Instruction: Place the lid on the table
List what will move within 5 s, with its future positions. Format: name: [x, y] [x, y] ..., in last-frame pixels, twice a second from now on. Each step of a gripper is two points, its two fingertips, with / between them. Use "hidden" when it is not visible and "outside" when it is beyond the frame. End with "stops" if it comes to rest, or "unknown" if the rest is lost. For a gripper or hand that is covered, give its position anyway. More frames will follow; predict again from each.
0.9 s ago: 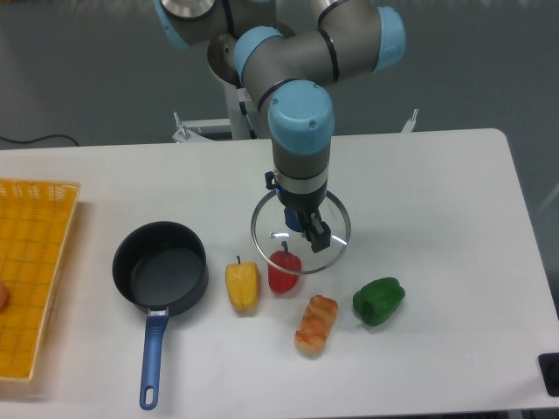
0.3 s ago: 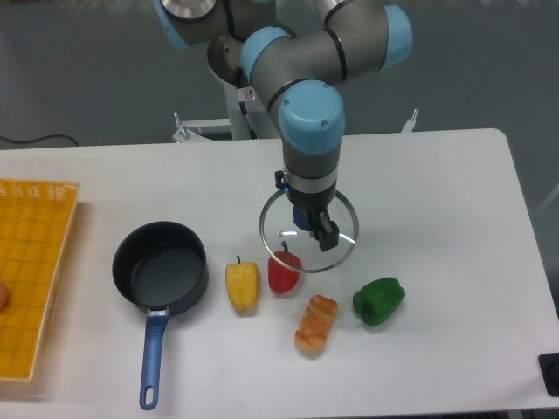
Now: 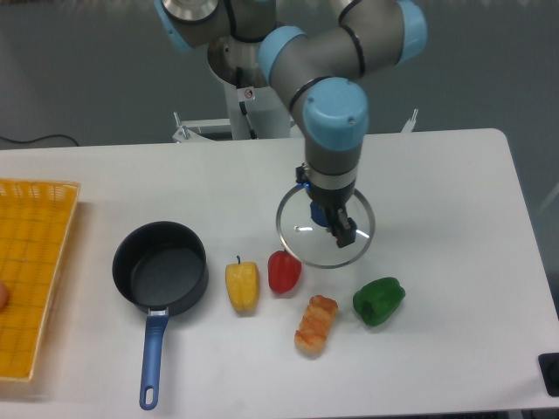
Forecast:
glass lid with blue knob: [325, 225] [350, 221] [380, 218] [399, 219] [413, 229] [424, 240] [427, 246] [424, 250] [422, 252] stops
gripper: [332, 233]/[319, 210] [354, 229]/[343, 206] [388, 227]/[378, 204] [407, 226]/[397, 203] [417, 239]/[408, 216] [431, 250]/[421, 228] [434, 255]/[424, 233] [428, 259]/[420, 237] stops

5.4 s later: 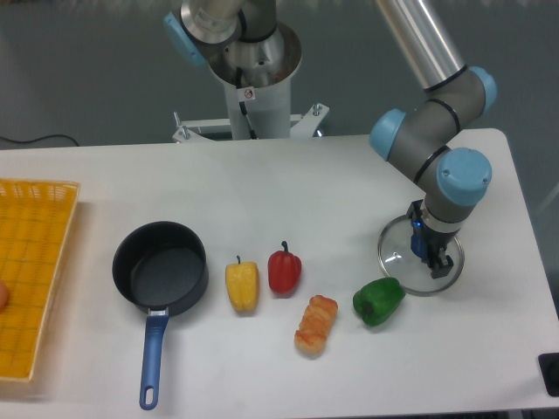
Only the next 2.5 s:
gripper: [426, 263]/[417, 241] [426, 264]/[416, 241] [431, 270]/[415, 231] [433, 267]/[417, 228] [437, 255]/[420, 216] [437, 241]/[419, 202]

